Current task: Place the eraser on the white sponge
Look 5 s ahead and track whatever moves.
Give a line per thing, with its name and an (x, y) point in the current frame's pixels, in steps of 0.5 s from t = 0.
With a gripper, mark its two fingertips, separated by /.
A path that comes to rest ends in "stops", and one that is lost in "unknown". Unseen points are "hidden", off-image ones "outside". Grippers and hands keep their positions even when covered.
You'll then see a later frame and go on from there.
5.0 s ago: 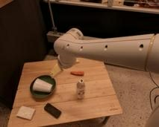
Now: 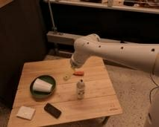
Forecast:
robot gripper with yellow fingers: (65, 79)/(81, 63) (64, 81)/(79, 64) (63, 83)/(77, 65) (62, 84)/(75, 67) (61, 88)/(74, 71) (60, 93)/(73, 75) (59, 97)/(72, 79) (58, 101)/(71, 83) (57, 105)/(70, 87) (56, 110)/(70, 91) (55, 114)/(69, 95)

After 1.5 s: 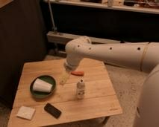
robot gripper with yellow fingers: (62, 84)/(75, 67) (61, 88)/(74, 71) (60, 93)/(73, 75) (59, 97)/(72, 79) (58, 101)/(71, 83) (57, 105)/(70, 87) (56, 110)/(70, 91) (55, 114)/(69, 95) (55, 114)/(67, 96) (54, 115)/(66, 96) (53, 115)/(65, 97)

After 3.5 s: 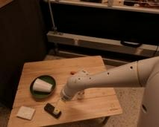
robot gripper with yellow fingers: (55, 114)/(69, 95) (55, 114)/(67, 96) (54, 115)/(66, 96) (53, 115)/(65, 97) (52, 115)/(64, 97) (51, 116)/(62, 98) (50, 116)/(61, 99) (49, 116)/(60, 99) (48, 117)/(58, 100) (47, 117)/(57, 101) (46, 117)/(56, 101)

